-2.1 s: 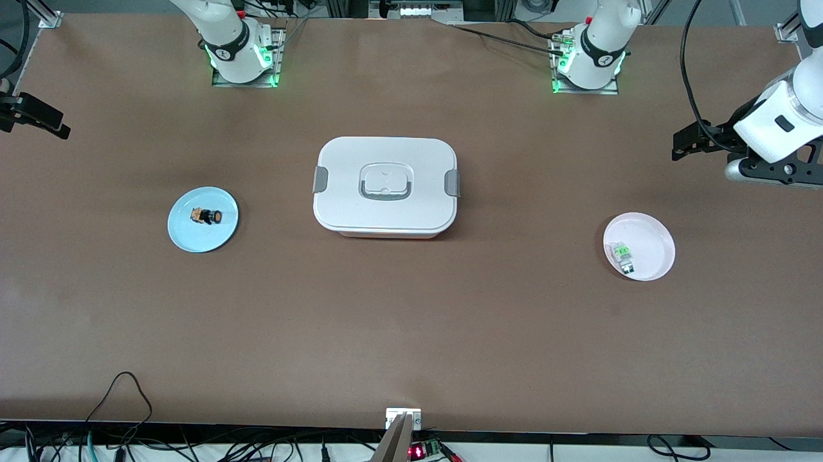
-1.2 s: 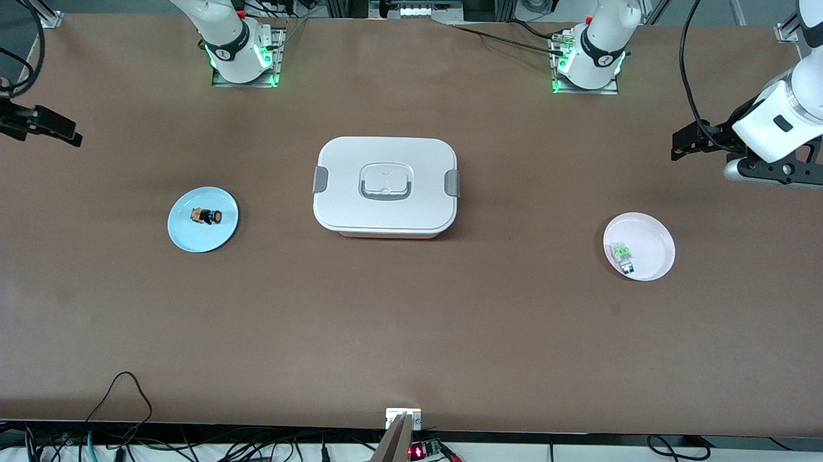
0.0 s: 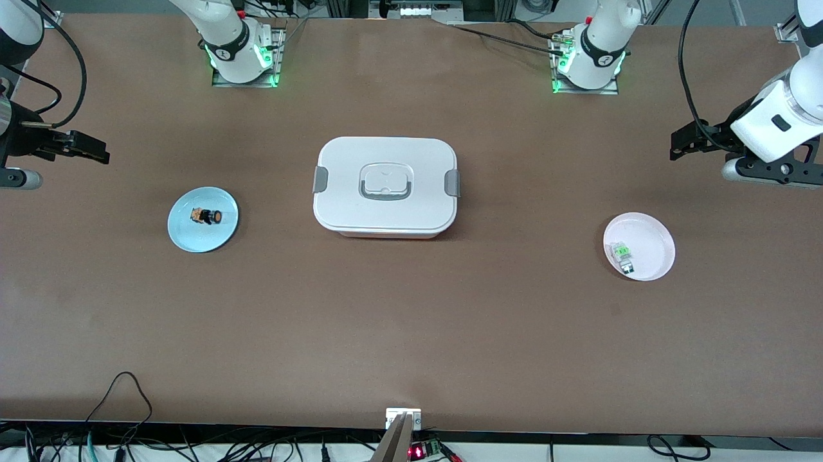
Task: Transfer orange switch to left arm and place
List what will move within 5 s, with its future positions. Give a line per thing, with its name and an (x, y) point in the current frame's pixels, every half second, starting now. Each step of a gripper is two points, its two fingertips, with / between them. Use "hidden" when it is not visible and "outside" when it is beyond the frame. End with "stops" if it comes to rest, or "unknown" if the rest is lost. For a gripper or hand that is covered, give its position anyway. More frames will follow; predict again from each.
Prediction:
robot's right gripper: (58, 157)/(106, 159) (71, 171)/(118, 173) (117, 206)/(157, 207) (149, 210)/(186, 211) (167, 209)/(202, 209) (181, 217)/(214, 216) (187, 217)/(220, 216) (191, 215)/(222, 214) (195, 216)/(220, 215) (195, 216)/(220, 215) (182, 219)/(208, 219)

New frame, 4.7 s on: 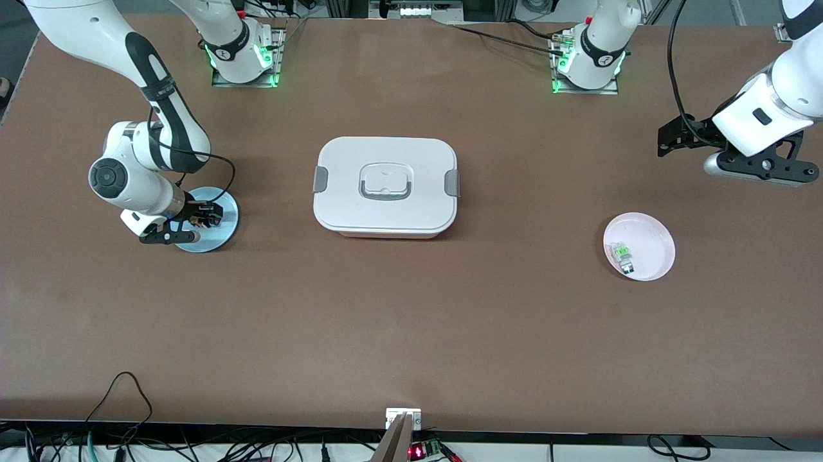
orange and black switch: (206, 216) (183, 217) (158, 220) (182, 226) (210, 229) (236, 225) (262, 212) (327, 204) (382, 206) (399, 204) (404, 203)
robot's left gripper: (661, 152)/(712, 160) (661, 152)/(712, 159) (661, 151)/(712, 159) (661, 151)/(712, 159) (661, 150)/(712, 158) (660, 149)/(711, 156) (633, 128)/(681, 139) (635, 124)/(682, 135) (611, 112)/(650, 126) (580, 122)/(604, 145) (546, 145)/(546, 169)
robot's right gripper: (194, 218)/(218, 218) (167, 221)/(195, 219) (141, 228)/(172, 219) (167, 236)/(194, 214) (203, 247)/(221, 212) (235, 249)/(246, 210) (266, 233)/(273, 193) (330, 223)/(334, 184) (385, 226)/(390, 189) (400, 223)/(406, 186) (405, 221)/(412, 184)

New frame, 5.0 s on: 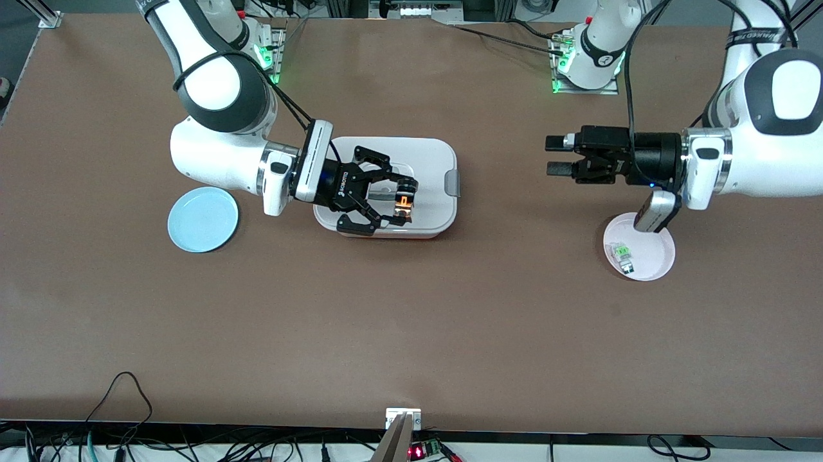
orange and black switch: (404, 203) (404, 203) (404, 203) (406, 199) (408, 200) (406, 203) (431, 210) (458, 218) (486, 217) (541, 220) (605, 229)
robot's left gripper: (546, 144)/(547, 168) (509, 202)/(497, 224) (467, 199)/(460, 221) (428, 198)/(429, 219) (400, 200)/(404, 218) (395, 203)/(397, 214) (400, 208)/(402, 218) (447, 217)/(450, 229) (475, 210)/(482, 223) (533, 208)/(540, 222) (603, 223)/(609, 240)
robot's right gripper: (405, 221)/(412, 184) (405, 221)/(412, 184) (406, 220)/(413, 183) (409, 218)/(415, 181) (409, 217)/(416, 180) (408, 220)/(415, 183) (404, 222)/(414, 173) (384, 236)/(396, 187) (355, 251)/(369, 205) (319, 259)/(337, 216) (268, 261)/(294, 230)

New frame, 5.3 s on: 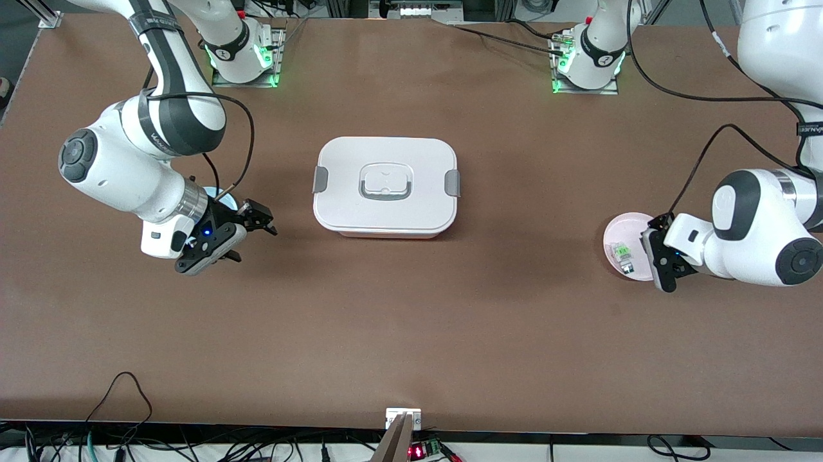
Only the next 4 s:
robot's left gripper: (644, 234)/(649, 250) (642, 240)/(644, 255) (644, 245)/(646, 259) (648, 237)/(653, 269) (686, 215)/(698, 252) (697, 173)/(725, 205) (674, 154)/(721, 171) (690, 159)/(743, 169) (684, 156)/(736, 165)
robot's right gripper: (239, 258)/(272, 233) (180, 240)/(220, 228) (133, 203)/(180, 200) (102, 193)/(152, 193) (48, 190)/(96, 194) (55, 186)/(104, 191) (60, 174)/(107, 178) (45, 167)/(94, 172) (36, 163)/(86, 169)

